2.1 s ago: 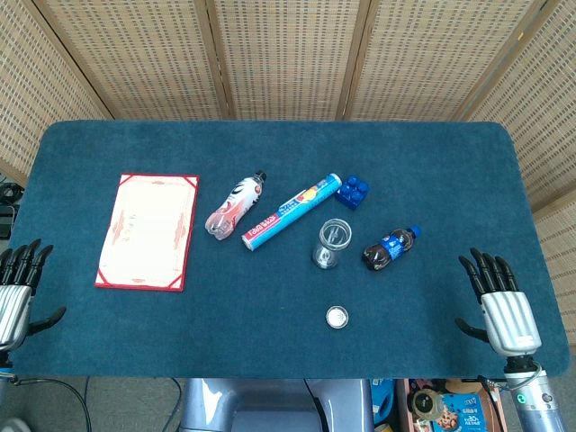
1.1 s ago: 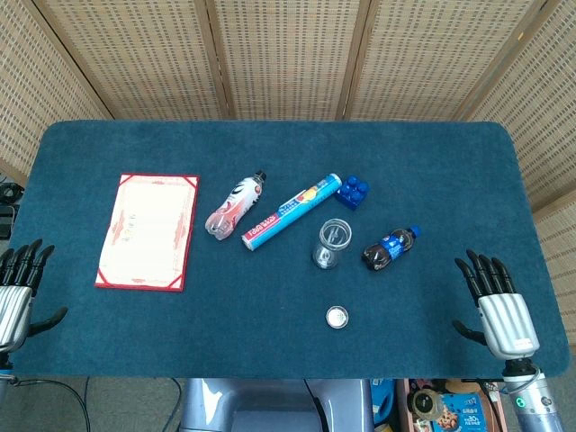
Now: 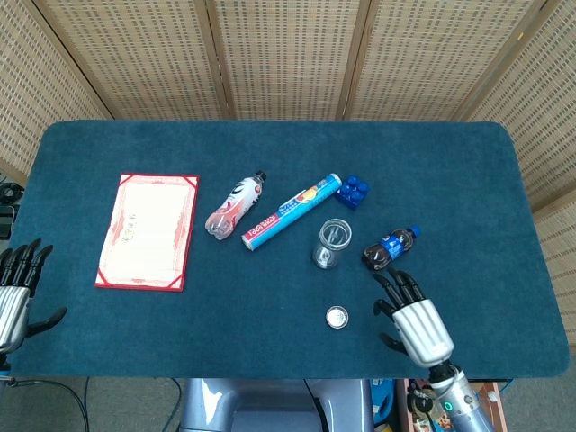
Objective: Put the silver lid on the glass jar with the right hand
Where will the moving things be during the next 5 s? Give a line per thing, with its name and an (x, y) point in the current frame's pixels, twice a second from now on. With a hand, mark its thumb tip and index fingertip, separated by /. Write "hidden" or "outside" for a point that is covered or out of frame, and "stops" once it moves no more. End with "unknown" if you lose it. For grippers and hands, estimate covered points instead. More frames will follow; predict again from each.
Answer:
silver lid: (337, 317) (337, 317) (337, 317) (337, 317) (337, 317) (337, 317) (337, 317) (337, 317) (337, 316) (345, 310) (370, 290)
right robot hand: (380, 335)/(375, 312) (361, 320)/(359, 307) (349, 319)/(347, 309) (341, 323)/(338, 313) (337, 321)/(334, 311) (334, 320)/(332, 311) (333, 320)/(331, 311) (332, 320)/(331, 311) (334, 320)/(333, 311) (346, 314)/(344, 304) (371, 293)/(369, 283)

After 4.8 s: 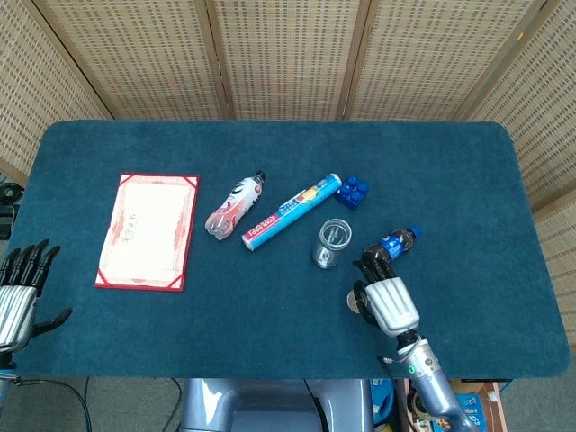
silver lid: (358, 301) (384, 272) (382, 242) (337, 238) (332, 231) (336, 232) stops
right robot hand: (359, 305)/(357, 295) (385, 276)/(383, 264) (383, 246)/(381, 233) (338, 241)/(335, 229) (332, 234)/(328, 222) (336, 234)/(332, 222) (333, 234)/(329, 222) (336, 234)/(332, 222) (337, 235)/(334, 223) (343, 241)/(337, 225) (375, 247)/(362, 190)

